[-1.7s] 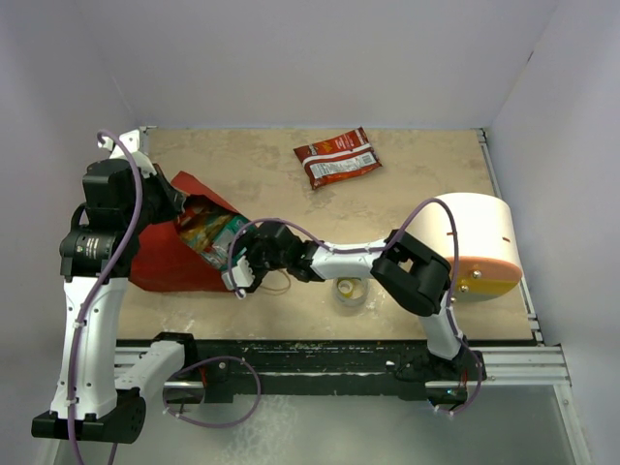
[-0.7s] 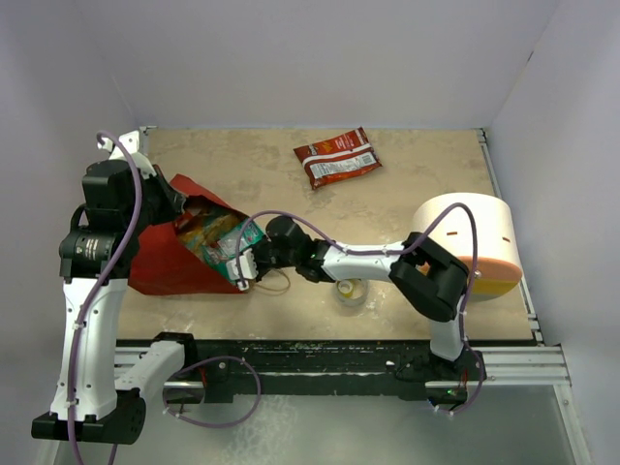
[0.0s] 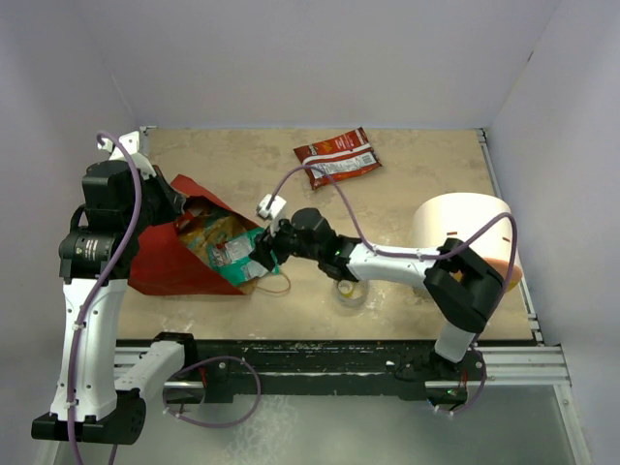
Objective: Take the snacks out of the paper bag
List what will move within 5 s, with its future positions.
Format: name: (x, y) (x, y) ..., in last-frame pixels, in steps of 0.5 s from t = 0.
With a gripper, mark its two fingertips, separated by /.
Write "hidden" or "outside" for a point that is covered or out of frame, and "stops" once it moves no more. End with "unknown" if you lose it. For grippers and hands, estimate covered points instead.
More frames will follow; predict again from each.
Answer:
red paper bag: (189, 246) (189, 246) (189, 246) (190, 246) (193, 249) (197, 253) (200, 256) stops
teal snack pouch: (239, 256) (239, 256) (240, 256) (265, 251) (303, 221) (340, 174) hidden (349, 141) (350, 147) stops
gold and teal chip bag: (206, 241) (206, 241) (206, 241) (209, 242) (212, 245) (215, 250) (216, 253) (217, 254) (218, 255) stops
robot's left gripper: (183, 196)/(183, 196) (184, 196)/(184, 196) (186, 196)/(186, 196) (186, 196)/(186, 196) (179, 196)/(179, 196) (192, 201)/(192, 201) (197, 202)/(197, 202) (198, 202)/(198, 202) (199, 203)/(199, 203) (197, 207)/(197, 207) (200, 228)/(200, 228)
robot's right gripper: (250, 255)/(262, 239) (262, 270)/(272, 263) (253, 266)/(262, 262) (273, 272)/(273, 272) (330, 213)/(330, 213) (331, 148)/(331, 148) (347, 132)/(347, 132) (345, 135)/(345, 135) (348, 155)/(358, 163) (299, 188)/(318, 186) (252, 277)/(257, 252)

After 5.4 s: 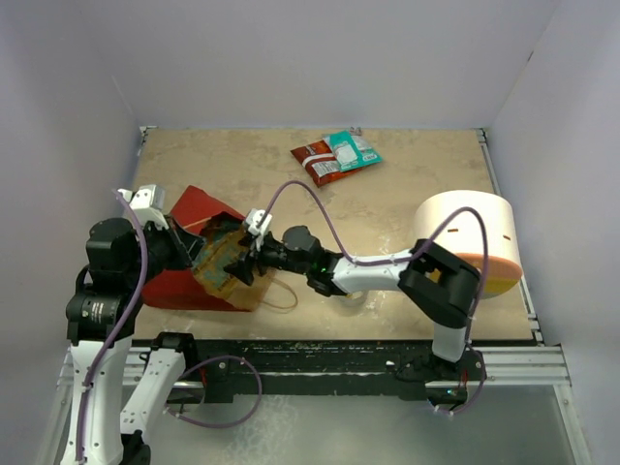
robot's left gripper: (206, 238)/(206, 238) (210, 234)/(210, 234) (210, 233)/(210, 233) (210, 232)/(210, 232) (213, 230)/(213, 230) (213, 230)/(213, 230) (212, 232)/(212, 232) (209, 229)/(209, 229) stops
robot's right gripper: (225, 268)/(238, 244) (218, 238)/(244, 225) (214, 241)/(238, 228) (227, 254)/(247, 246) (216, 265)/(237, 266) (217, 261)/(227, 263) (220, 248)/(220, 248) (252, 251)/(252, 251) (252, 257)/(271, 254) (255, 272)/(271, 269) (247, 279)/(260, 278)

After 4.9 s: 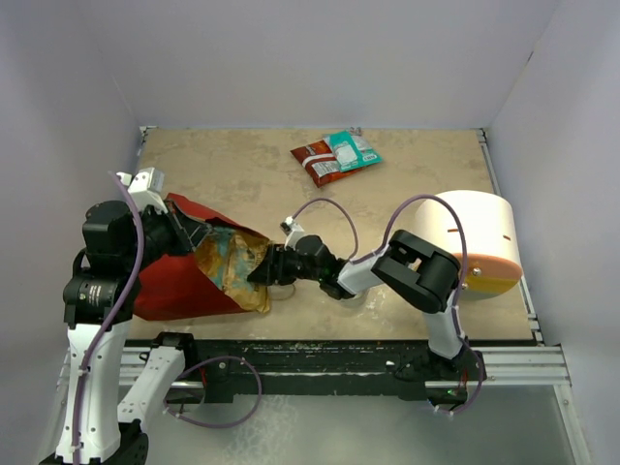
gold and teal chip bag: (226, 265) (225, 263) (226, 259) (236, 250) (264, 231) (308, 193) (336, 160) (333, 161) (331, 161) (333, 163) (342, 165)
robot's left gripper: (211, 225)/(211, 225) (212, 226)/(212, 226) (202, 224)/(202, 224) (193, 225)/(193, 225) (189, 220)/(189, 220) (185, 218)/(185, 218) (186, 219)/(186, 219) (188, 219)/(188, 219) (191, 220)/(191, 220) (193, 220)/(193, 220) (196, 220)/(196, 220)
robot's right gripper: (248, 279)/(261, 277) (244, 276)/(249, 275) (251, 264)/(252, 264) (262, 250)/(262, 250) (300, 231)/(300, 231) (343, 209)/(344, 209) (337, 160)/(337, 160) (332, 136)/(332, 136) (345, 123)/(345, 122) (350, 134)/(351, 131) (355, 130)/(370, 112)

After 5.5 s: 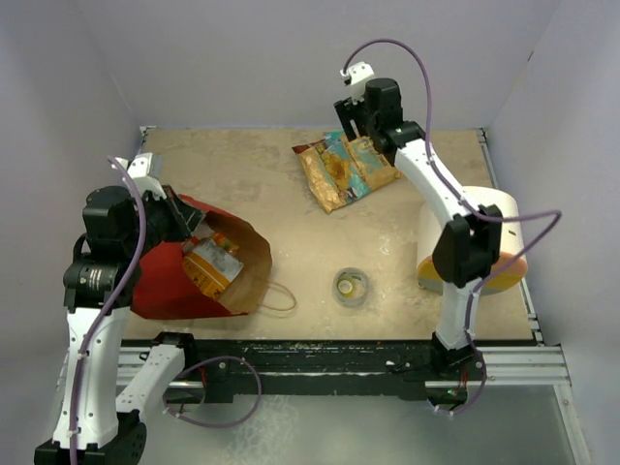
red paper bag: (199, 263) (205, 261) (207, 266) (208, 271) (209, 272) (208, 272) (208, 272) (208, 272) (206, 272) (208, 274) (209, 277)
orange chip bag: (207, 265) (215, 267) (217, 272) (216, 278) (215, 280) (214, 279) (214, 279) (213, 279) (211, 277) (214, 275) (218, 273)
robot's left gripper: (205, 211)/(205, 211) (233, 215)/(233, 215) (234, 253)/(234, 253) (226, 270)/(226, 270) (217, 256)/(217, 256) (214, 251)/(214, 251) (215, 251)/(215, 251) (215, 254)/(215, 254) (213, 256)/(213, 256) (204, 255)/(204, 255) (197, 251)/(197, 251)
robot's right gripper: (348, 124)/(375, 110) (287, 228)/(306, 213) (240, 288)/(249, 274) (227, 320)/(233, 307) (231, 285)/(245, 270) (225, 286)/(247, 275) (227, 290)/(246, 291) (217, 283)/(232, 292) (217, 273)/(219, 274) (230, 256)/(230, 256) (244, 266)/(244, 266)

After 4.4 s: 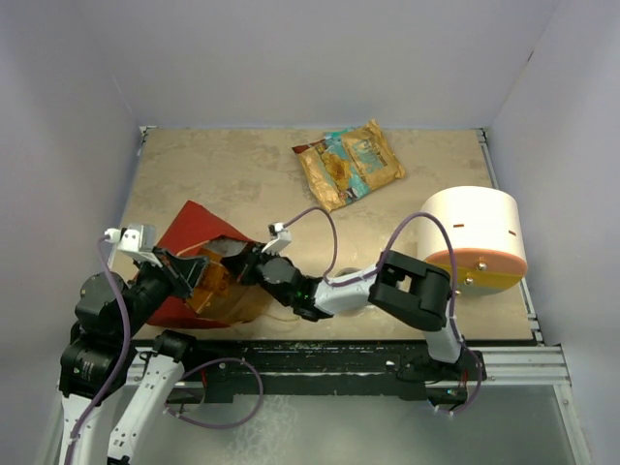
orange chip bag: (212, 275) (219, 274) (227, 273) (265, 273) (301, 236) (341, 175) (385, 132) (377, 134) (362, 142) (355, 149) (348, 154)
robot's left gripper: (208, 255)/(208, 255) (197, 252)/(197, 252) (198, 249)/(198, 249) stops
robot's right gripper: (225, 259)/(225, 259) (245, 265)/(245, 265) (230, 270)/(230, 270) (285, 272)/(285, 272) (327, 247)/(327, 247) (382, 172)/(382, 172) (396, 126)/(397, 126) (378, 118)/(378, 118) (343, 133)/(343, 133) (317, 158)/(322, 151) (292, 164)/(317, 148)

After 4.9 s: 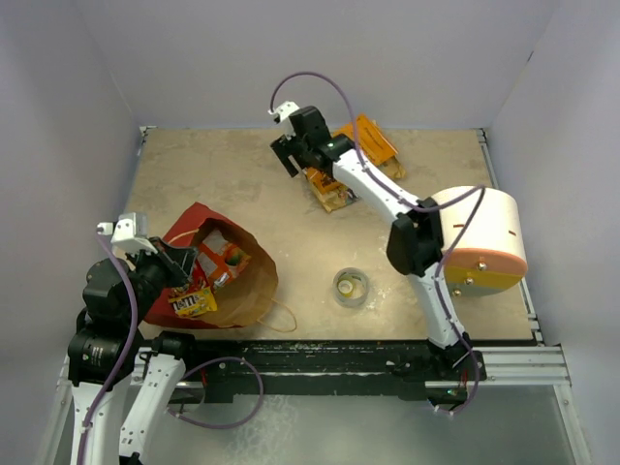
red paper bag: (211, 273) (210, 273) (215, 276) (215, 277) (214, 276) (214, 267) (216, 255) (220, 262) stops
yellow M&M's packet: (194, 303) (194, 303) (197, 308) (197, 309) (198, 309) (203, 296) (211, 277) (209, 286) (203, 292) stops
robot's left gripper: (196, 247)/(196, 247) (199, 246)/(199, 246) (219, 276)/(219, 276) (218, 272)/(218, 272) (215, 269)/(215, 269) (213, 268)/(213, 268) (216, 256)/(216, 256) (221, 269)/(221, 269) (217, 257)/(217, 257) stops
robot's right gripper: (291, 164)/(314, 146) (290, 238)/(312, 220) (268, 293)/(276, 265) (233, 310)/(234, 287) (206, 283)/(219, 253) (212, 267)/(223, 249) (247, 242)/(250, 240) (236, 257)/(236, 257) (206, 301)/(208, 298) (215, 291)/(225, 267) (207, 297)/(210, 274)

